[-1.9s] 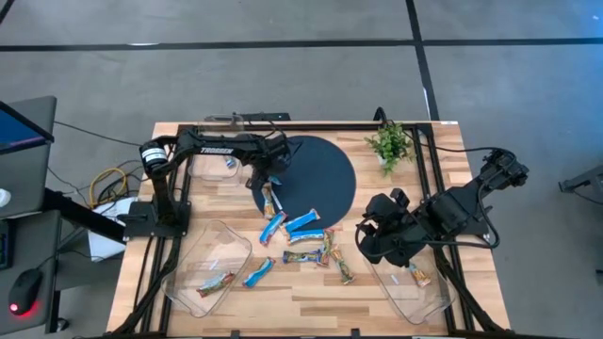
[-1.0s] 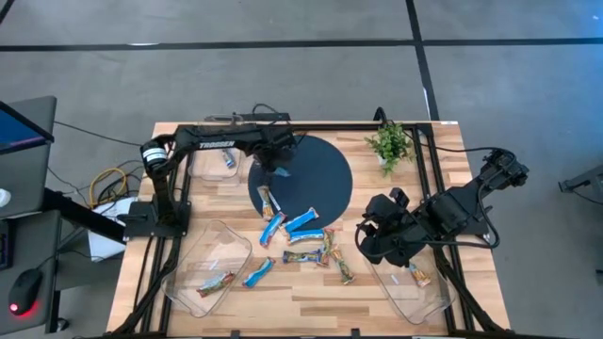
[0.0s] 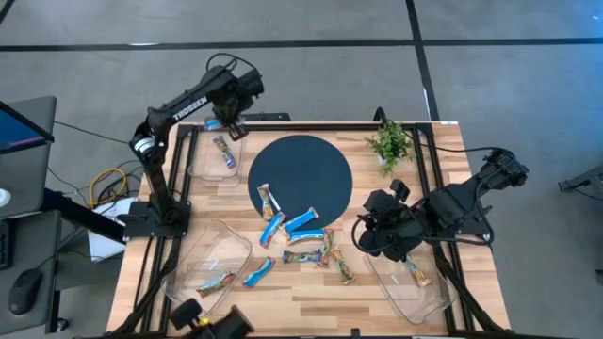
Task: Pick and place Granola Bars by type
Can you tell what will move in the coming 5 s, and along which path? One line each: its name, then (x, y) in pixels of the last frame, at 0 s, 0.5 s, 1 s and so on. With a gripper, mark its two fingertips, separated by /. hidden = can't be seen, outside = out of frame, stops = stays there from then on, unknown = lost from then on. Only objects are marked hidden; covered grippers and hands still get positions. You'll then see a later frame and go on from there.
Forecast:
blue granola bar: (222, 123) (208, 146) (212, 159) (214, 164) stops
blue granola bar: (301, 221) (301, 221) (301, 221) (301, 221) (301, 221) (301, 221) (301, 221) (301, 221) (301, 220) (313, 218) (333, 216)
robot's left gripper: (225, 122)/(225, 122) (209, 144)/(210, 145) (214, 141)/(218, 147) (205, 126)/(210, 133) (173, 127)/(180, 133) (170, 132)/(177, 137) (196, 141)/(201, 147) (207, 138)/(211, 144) (207, 137)/(212, 143) (214, 141)/(218, 148) (244, 159)/(243, 168)
robot's right gripper: (359, 215)/(363, 207) (358, 211)/(362, 203) (348, 214)/(351, 205) (319, 215)/(318, 206) (307, 226)/(304, 219) (294, 222)/(291, 212) (302, 224)/(297, 211) (304, 222)/(301, 213) (306, 219)/(305, 216) (307, 209)/(307, 206) (342, 215)/(343, 212)

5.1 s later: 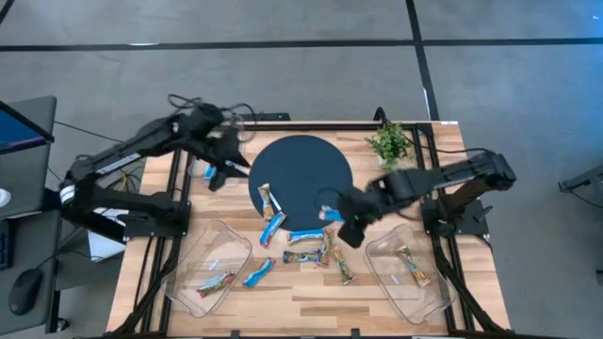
blue granola bar: (337, 216) (371, 249) (398, 276) hidden (395, 291) stops
robot's left gripper: (251, 167)/(249, 175) (267, 188)/(264, 196) (271, 189)/(268, 197) (272, 199)/(269, 207) (273, 210)/(271, 218) (272, 219)/(276, 226) (271, 216)/(277, 223) (266, 225)/(275, 234) (269, 229)/(274, 235) (279, 230)/(281, 232) (283, 218)/(284, 221)
robot's right gripper: (349, 222)/(350, 220) (374, 261)/(377, 259) (404, 286)/(408, 285) (393, 278)/(407, 273) (368, 247)/(381, 240) (379, 197)/(390, 184) (388, 185)/(397, 171) stops

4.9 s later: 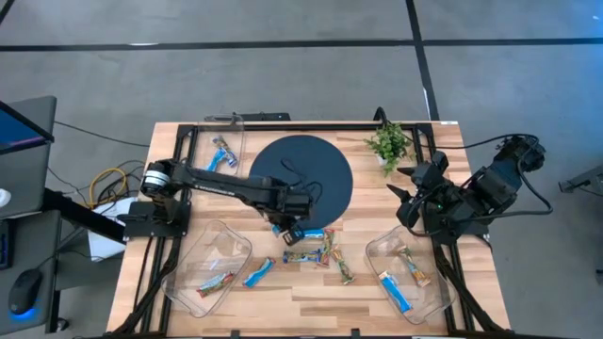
blue and red granola bar: (285, 220) (258, 222) hidden hidden hidden (218, 261) stops
golden brown granola bar: (267, 202) (267, 202) (267, 202) (267, 202) (267, 202) (267, 202) (267, 202) hidden hidden (288, 202) (289, 202)
dark round mat: (301, 183) (301, 183) (301, 183) (301, 183) (301, 183) (301, 183) (301, 183) (301, 183) (306, 180) (312, 178) (312, 178)
robot's left gripper: (287, 221)/(288, 224) (256, 228)/(258, 231) (236, 259)/(237, 262) (207, 264)/(210, 266) (201, 259)/(209, 266) (219, 252)/(229, 258) (232, 238)/(242, 246) (228, 200)/(236, 210) (222, 183)/(230, 193) (222, 180)/(230, 190) (222, 173)/(231, 184)
robot's right gripper: (388, 185)/(397, 171) (388, 185)/(397, 171) (379, 182)/(388, 167) (366, 187)/(373, 170) (347, 205)/(350, 188) (295, 228)/(289, 212) (265, 201)/(268, 189) (254, 204)/(258, 194) (260, 203)/(265, 192) (289, 201)/(294, 190) (287, 201)/(291, 189)

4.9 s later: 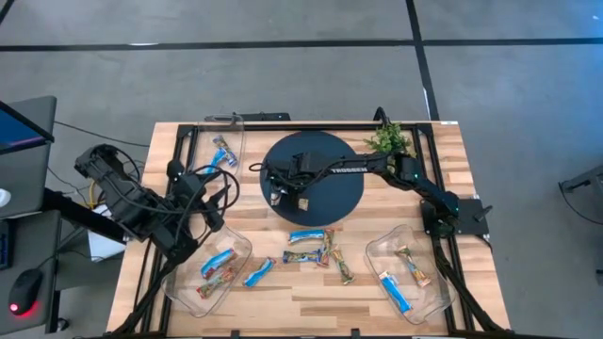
golden brown granola bar: (289, 202) (289, 202) (290, 201) (290, 200) (290, 200) (302, 178) (315, 156) (327, 135) (355, 153) (383, 172) (399, 184)
robot's left gripper: (222, 173)/(231, 184) (222, 173)/(231, 184) (222, 173)/(231, 184) (222, 173)/(231, 184) (222, 173)/(231, 184) (222, 173)/(231, 184) (222, 171)/(230, 183) (222, 171)/(230, 182) (221, 161)/(231, 171) (219, 147)/(230, 157) (211, 127)/(223, 134)
robot's right gripper: (287, 198)/(291, 187) (288, 205)/(290, 193) (288, 205)/(290, 192) (292, 206)/(295, 194) (293, 202)/(294, 198) (291, 201)/(291, 199) (286, 178)/(286, 176) (334, 141)/(335, 139) (388, 129)/(389, 127) (405, 169)/(406, 168) (404, 217)/(405, 216)

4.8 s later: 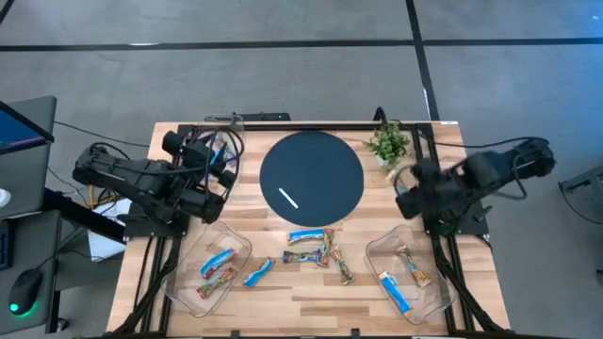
golden brown granola bar: (399, 184) hidden hidden hidden hidden (405, 287) stops
robot's left gripper: (214, 134)/(226, 142) (207, 120)/(220, 126) (205, 117)/(218, 122) (222, 131)/(233, 139) (290, 191)/(290, 203) (304, 228)/(302, 237) (309, 246)/(306, 257) (314, 252)/(313, 263) (306, 248)/(304, 258) (303, 250)/(302, 255) (309, 243)/(309, 247)
robot's right gripper: (406, 197)/(407, 197) (407, 250)/(408, 249) (411, 273)/(413, 271) (392, 267)/(403, 258) (369, 238)/(378, 226) (368, 231)/(377, 218) (387, 217)/(395, 204) (393, 210)/(400, 195) stops

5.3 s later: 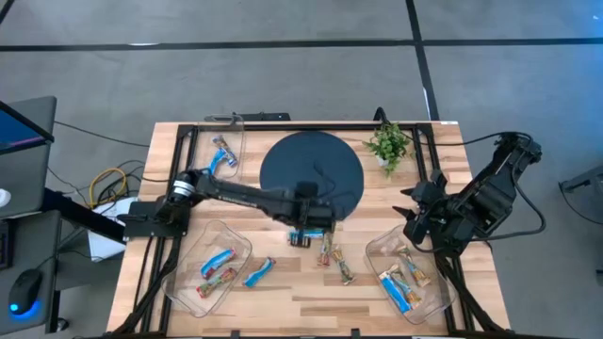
blue and brown granola bar: hidden hidden (245, 120) (233, 117) (230, 136) (228, 154) (231, 164) stops
robot's left gripper: (312, 213)/(312, 217) (273, 159)/(274, 162) (246, 121)/(248, 124) (234, 115)/(236, 117) (219, 133)/(221, 135) (217, 146)/(221, 151) (223, 151)/(229, 158) (215, 140)/(221, 149) (210, 138)/(215, 148) stops
robot's right gripper: (393, 207)/(400, 193) (390, 209)/(397, 195) (383, 208)/(392, 196) (364, 214)/(374, 203) (362, 207)/(373, 196) (346, 201)/(356, 191) (337, 211)/(346, 201) (326, 243)/(334, 232) (329, 260)/(339, 252) (331, 256)/(341, 248) (335, 268)/(342, 257)

